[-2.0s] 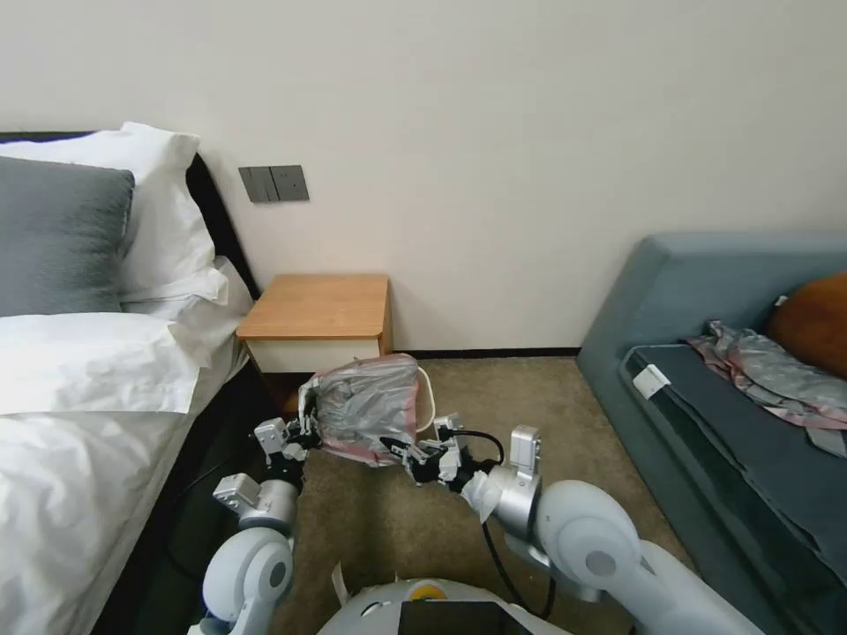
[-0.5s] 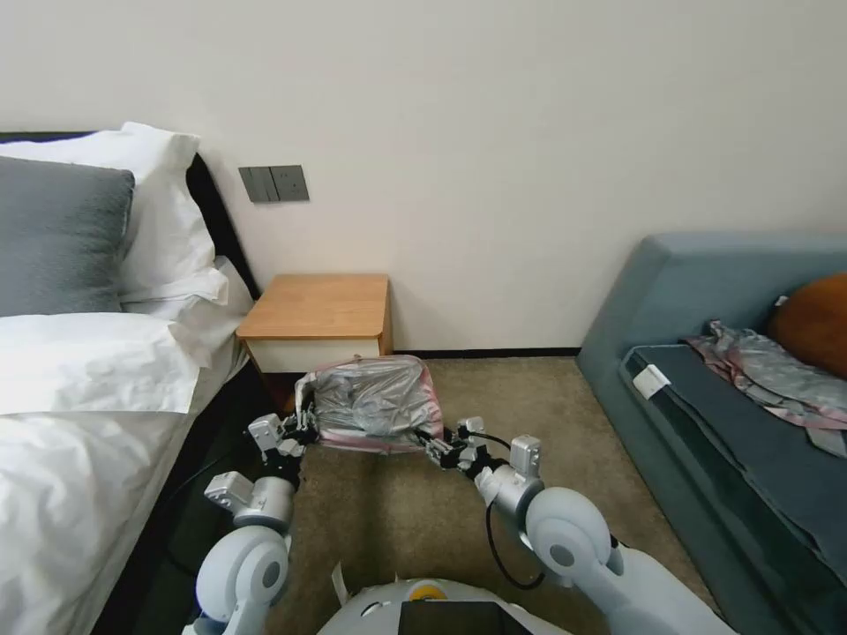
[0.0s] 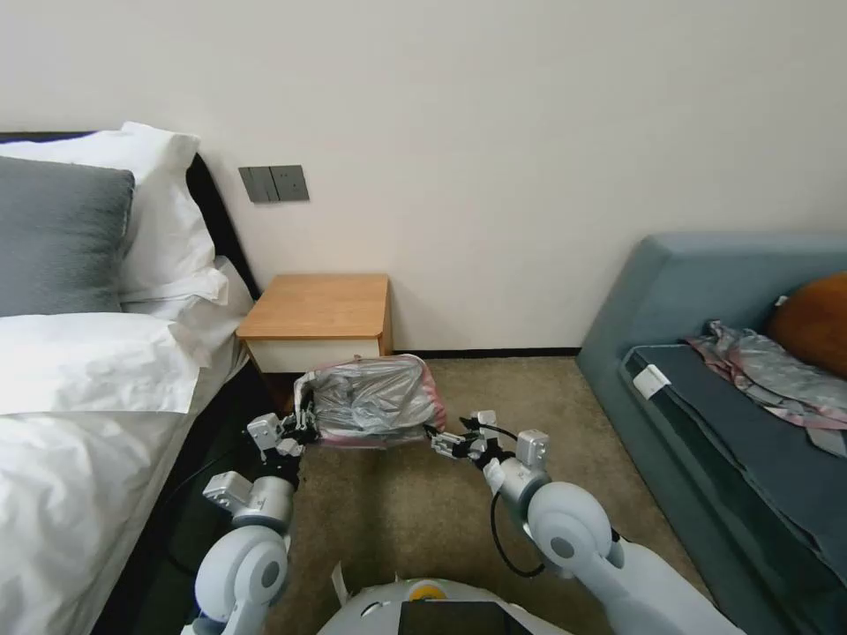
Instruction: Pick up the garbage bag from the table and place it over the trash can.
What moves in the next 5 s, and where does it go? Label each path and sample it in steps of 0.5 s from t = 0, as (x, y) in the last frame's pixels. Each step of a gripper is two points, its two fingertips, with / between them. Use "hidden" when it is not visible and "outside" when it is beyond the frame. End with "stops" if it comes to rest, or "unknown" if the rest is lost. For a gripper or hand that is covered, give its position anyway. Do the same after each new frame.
robot's left gripper: (308, 392)/(310, 391) (309, 393)/(311, 392) (308, 394)/(310, 394) (303, 398)/(305, 398) (304, 401)/(306, 400) (311, 405)/(313, 404) stops
robot's right gripper: (459, 420)/(424, 424) (476, 410)/(439, 411) (475, 407)/(436, 409) (470, 401)/(430, 407) (458, 373)/(445, 358) (441, 379)/(438, 369) (436, 377)/(433, 369) (432, 373)/(430, 370) (430, 370)/(430, 370) (433, 351)/(433, 351) (439, 366)/(439, 366)

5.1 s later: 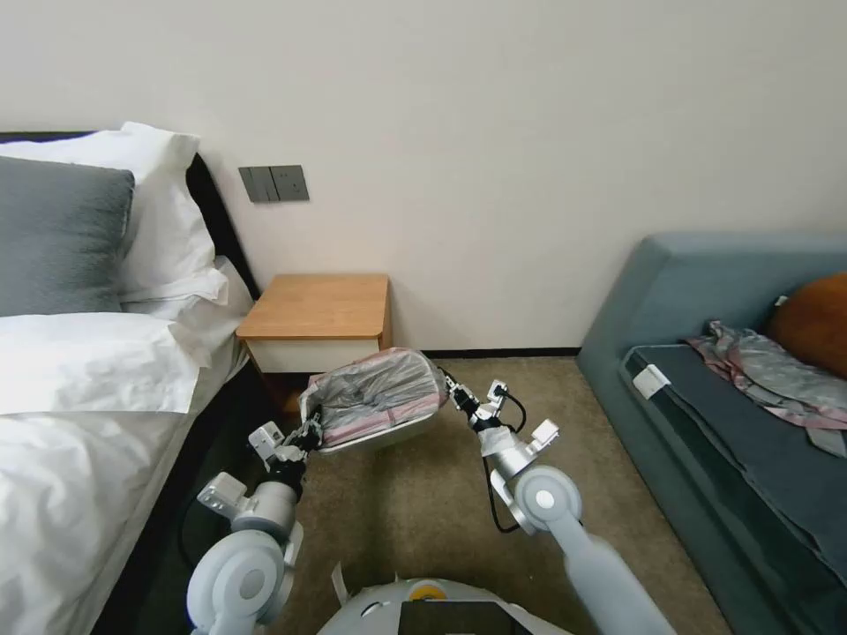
gray garbage bag with pink drawstring: (373, 397) (369, 395) (367, 396) (368, 397) (372, 396) (375, 395) (378, 397) (379, 404) (380, 411) stops
robot's right gripper: (439, 369)/(439, 369) (431, 378)/(430, 378) (430, 372)/(430, 372) (430, 376)/(430, 376) (435, 380)/(435, 380) (442, 379)/(442, 379) (464, 386)/(450, 388) (505, 374)/(475, 376) (459, 342)/(429, 370) (348, 395)/(343, 413) (338, 418)/(338, 419)

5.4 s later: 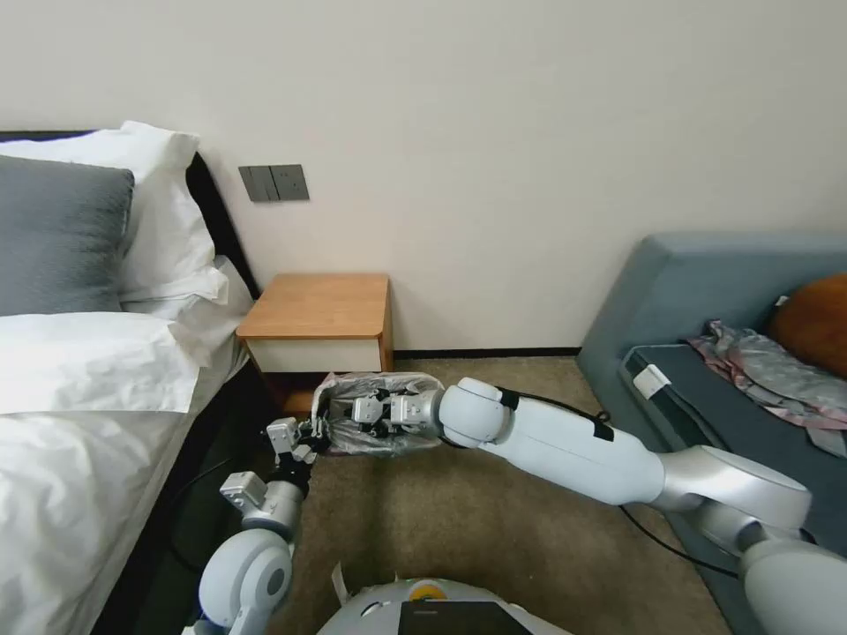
gray garbage bag with pink drawstring: (377, 414) (378, 412) (377, 410) (375, 412) (373, 414) (373, 433) (385, 461) (404, 478) stops
pale green trash can: (377, 414) (378, 412) (377, 410) (375, 412) (373, 414) (373, 433) (385, 463) (404, 481) stops
robot's left gripper: (325, 400)/(327, 399) (327, 396)/(329, 396) (326, 394)/(328, 393) (325, 392)/(327, 392) (322, 402)/(324, 402) (324, 424)/(325, 423) (333, 453)/(335, 453) (355, 471)/(357, 470) (358, 470)/(361, 469) (347, 470)/(371, 463) (306, 454)/(348, 447)
robot's right gripper: (345, 416)/(345, 416) (357, 409)/(357, 409) (362, 409)/(362, 410) (370, 410)/(370, 410) (362, 411)/(362, 412) (400, 364)/(400, 365) (470, 352)/(446, 365) (497, 374)/(451, 391) (495, 377)/(449, 393) (496, 377)/(451, 393) (499, 383)/(454, 396)

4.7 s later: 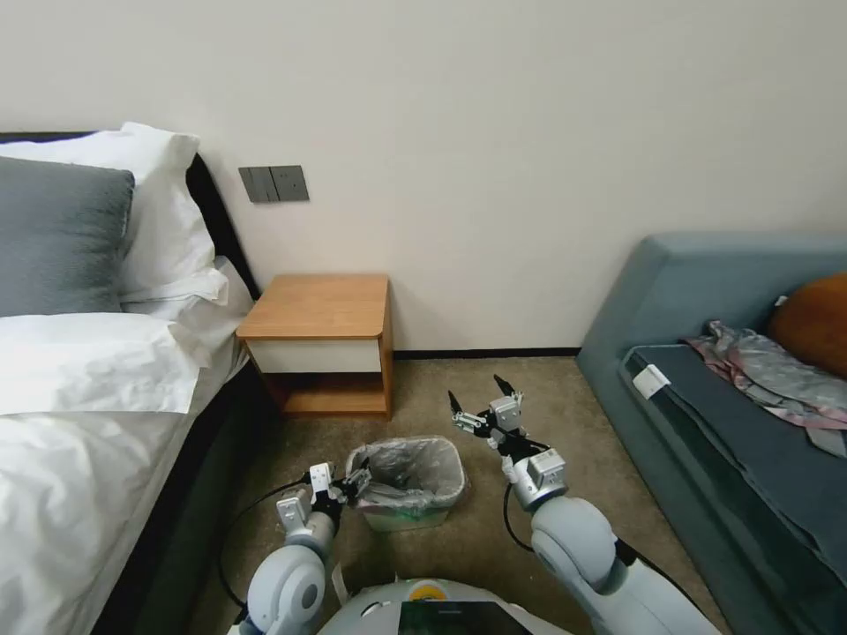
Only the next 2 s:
robot's left gripper: (335, 468)/(368, 458) (291, 444)/(337, 439) (230, 436)/(285, 430) (246, 449)/(304, 445) (221, 467)/(283, 461)
robot's right gripper: (493, 378)/(448, 393) (513, 390)/(467, 402) (564, 424)/(513, 430) (596, 457)/(539, 455) (590, 457)/(532, 456)

